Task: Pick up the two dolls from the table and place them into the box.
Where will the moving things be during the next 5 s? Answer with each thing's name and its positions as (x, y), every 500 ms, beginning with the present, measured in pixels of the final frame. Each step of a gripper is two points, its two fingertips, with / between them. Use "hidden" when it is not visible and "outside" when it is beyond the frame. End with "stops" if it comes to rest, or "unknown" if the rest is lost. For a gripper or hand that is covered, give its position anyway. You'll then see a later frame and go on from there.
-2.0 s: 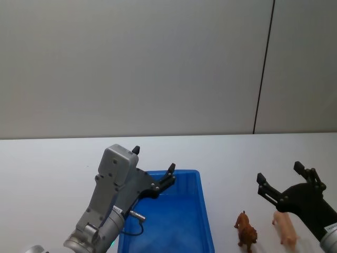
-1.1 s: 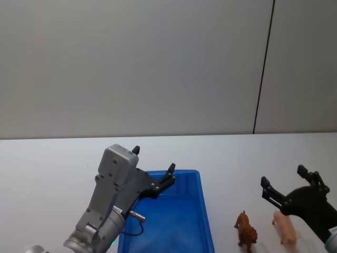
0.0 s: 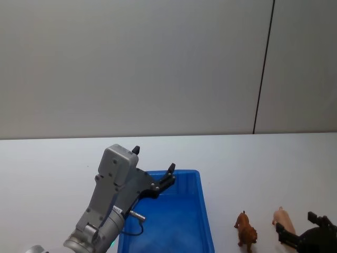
pink toy pig: (284, 228) (284, 227) (283, 222) (274, 203) (250, 195) (217, 221) (183, 246) (177, 244) (171, 242) stops
robot's right gripper: (278, 226)/(308, 215) (272, 235)/(297, 226) (275, 232)/(287, 228) (271, 211)/(282, 207) (245, 187)/(255, 181) (203, 192)/(212, 185) (177, 204)/(195, 188) (190, 201)/(215, 181) (218, 209)/(245, 191) (229, 227)/(255, 210) (232, 236)/(252, 224)

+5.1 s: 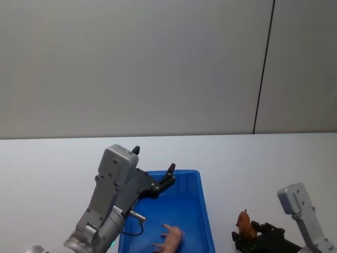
brown toy lion: (246, 228) (244, 216) (233, 186) (199, 186) (165, 209) stops
robot's left gripper: (137, 148)/(170, 165) (137, 148)/(170, 165) (137, 148)/(170, 165) (137, 148)/(170, 165) (137, 148)/(170, 165) (137, 148)/(170, 165) (134, 150)/(167, 167) (107, 166)/(142, 180) (79, 199)/(115, 211) (71, 222)/(107, 234) (70, 236)/(104, 247)
robot's right gripper: (233, 235)/(251, 225) (237, 225)/(249, 218) (226, 195)/(238, 187) (194, 185)/(207, 176) (176, 200)/(199, 180) (201, 203)/(225, 182) (218, 205)/(242, 185) (224, 206)/(248, 186) stops

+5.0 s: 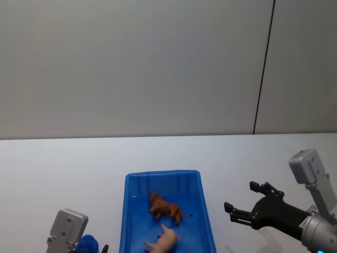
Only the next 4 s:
round blue toy: (87, 246) (87, 246) (84, 230) (95, 204) (122, 187) (143, 181) (148, 181) (153, 181) (156, 181)
robot's left gripper: (70, 236)/(104, 247) (75, 239)/(97, 246) (77, 225)/(86, 228) (88, 195)/(94, 198) (119, 177)/(125, 180) (146, 171)/(151, 174) (148, 171)/(153, 175) (151, 174)/(156, 177) (152, 171)/(164, 181)

